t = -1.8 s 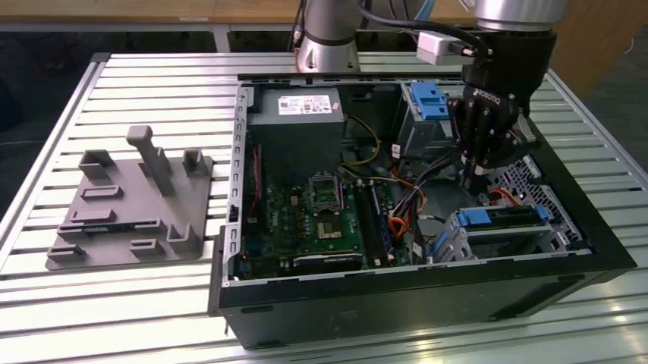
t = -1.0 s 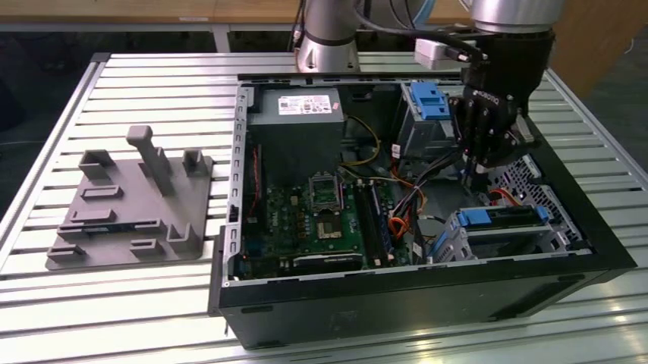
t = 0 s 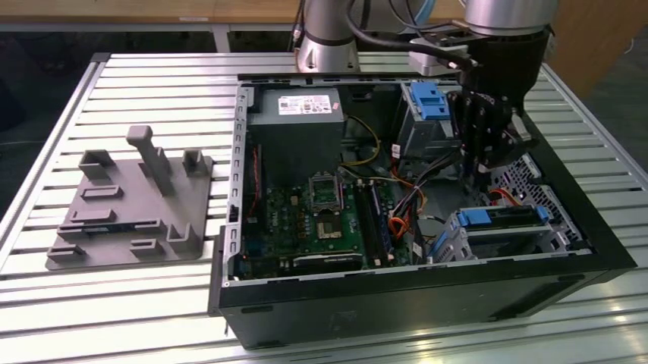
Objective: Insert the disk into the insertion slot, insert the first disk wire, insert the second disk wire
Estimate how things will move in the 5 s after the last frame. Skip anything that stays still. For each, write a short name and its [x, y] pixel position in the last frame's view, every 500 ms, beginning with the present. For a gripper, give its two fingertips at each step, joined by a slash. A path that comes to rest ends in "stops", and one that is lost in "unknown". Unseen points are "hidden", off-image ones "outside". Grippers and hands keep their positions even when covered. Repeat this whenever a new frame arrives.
gripper: [470, 177]/[477, 185] [467, 173]/[474, 181] [472, 164]/[479, 172] [475, 158]/[483, 167] [475, 160]/[483, 168] [475, 162]/[483, 171] [475, 165]/[483, 174] stops

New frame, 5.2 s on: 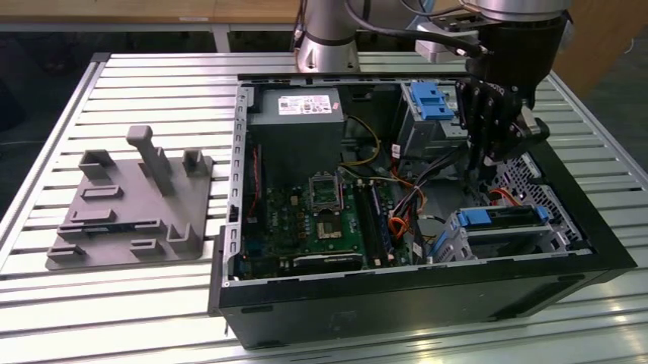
gripper: [475, 169]/[483, 177] [477, 172]/[480, 175] [478, 172]/[480, 175] [478, 172]/[480, 175] [484, 172]/[486, 175] [483, 172]/[486, 175] [482, 173]/[484, 175] [486, 175]/[488, 177] [495, 177]/[497, 179] stops

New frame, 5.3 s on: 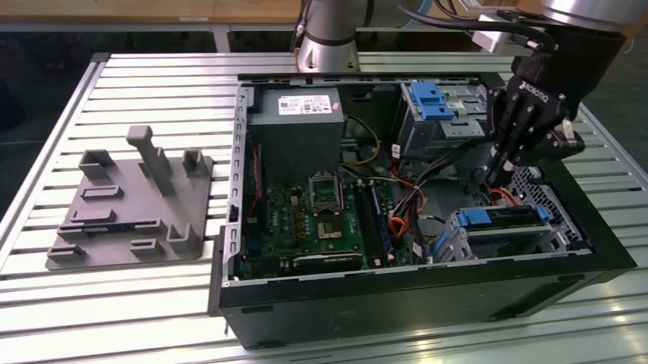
gripper: [494, 179]/[496, 182] [494, 176]/[496, 178] [494, 172]/[496, 175] [494, 174]/[496, 176] [495, 176]/[497, 179] [495, 177]/[497, 180] [504, 181]/[506, 184] [508, 188]/[510, 191] [508, 190]/[510, 193] stops

